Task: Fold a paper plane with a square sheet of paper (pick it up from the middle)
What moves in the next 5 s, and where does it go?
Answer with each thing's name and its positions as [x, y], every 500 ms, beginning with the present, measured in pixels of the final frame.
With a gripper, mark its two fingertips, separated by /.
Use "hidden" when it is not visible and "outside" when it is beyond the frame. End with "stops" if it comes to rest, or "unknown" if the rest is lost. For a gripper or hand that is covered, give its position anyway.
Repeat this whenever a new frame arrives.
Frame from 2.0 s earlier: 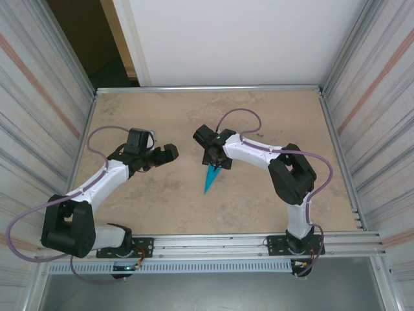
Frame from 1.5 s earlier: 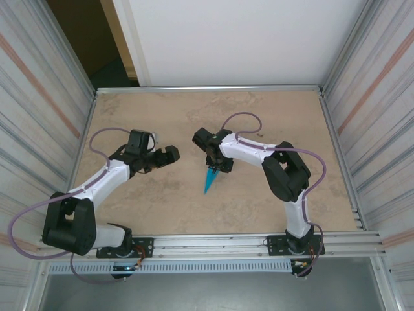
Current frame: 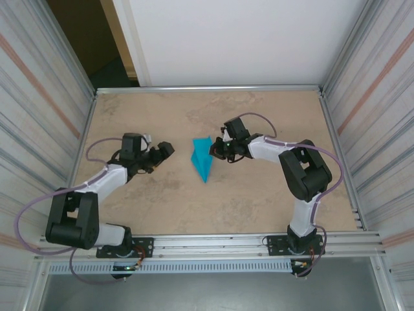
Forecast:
blue paper plane: [202, 157] [207, 158] [212, 159] [212, 159] [209, 156] stops
robot's left gripper: [162, 161]/[174, 151] [185, 161]/[194, 155] [196, 161]/[203, 156] [203, 159]/[205, 157] [198, 157]/[199, 157] stops
robot's right gripper: [210, 153]/[210, 153] [216, 156]/[217, 157] [218, 158]/[219, 158] [218, 158]/[219, 158] [221, 156]/[221, 156] [221, 157]/[222, 158] [215, 154]/[223, 156] [204, 164]/[213, 165] [199, 165]/[208, 165] [203, 166]/[210, 165] [204, 167]/[209, 167]

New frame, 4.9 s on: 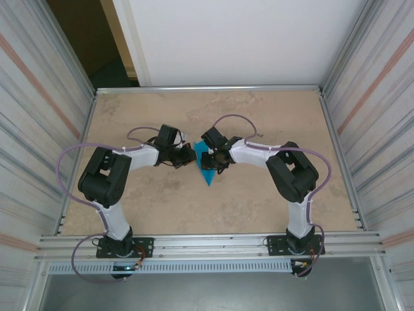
blue paper plane: [208, 159] [212, 152] [219, 139] [220, 136] [220, 135] [222, 133] [224, 131] stops
robot's left gripper: [197, 159]/[197, 159] [189, 159]/[194, 156] [159, 151]/[173, 143] [159, 157]/[174, 149] [161, 159]/[175, 151] [158, 159]/[174, 150] [157, 159]/[174, 150] [155, 156]/[172, 147] [141, 144]/[160, 136] [111, 155]/[134, 148] [119, 153]/[140, 151]
robot's right gripper: [204, 166]/[209, 166] [210, 164]/[210, 164] [218, 142]/[218, 142] [218, 144]/[222, 144] [219, 144]/[222, 144] [221, 136]/[228, 136] [221, 135]/[228, 135] [221, 131]/[230, 130] [238, 124]/[256, 125] [294, 139]/[316, 149] [291, 147]/[313, 154]

